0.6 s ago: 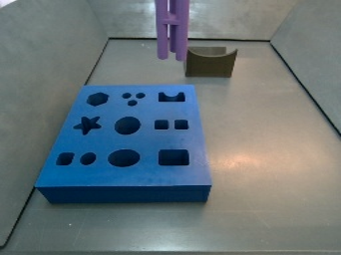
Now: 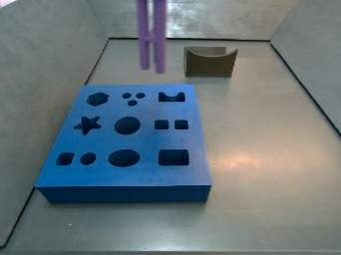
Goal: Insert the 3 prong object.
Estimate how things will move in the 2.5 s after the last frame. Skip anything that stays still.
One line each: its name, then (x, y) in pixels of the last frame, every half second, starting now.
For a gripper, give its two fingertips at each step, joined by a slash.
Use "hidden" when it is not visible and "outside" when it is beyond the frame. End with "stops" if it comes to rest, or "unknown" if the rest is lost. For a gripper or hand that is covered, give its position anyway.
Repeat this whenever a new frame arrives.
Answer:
purple three-prong peg: (152, 16) (127, 28) (126, 39) (126, 51) (128, 65) (129, 79)
robot gripper: outside (101, 10)/(142, 12) (101, 20)/(136, 26) (103, 28)/(134, 39) (107, 44)/(135, 56) (110, 61)/(135, 73)

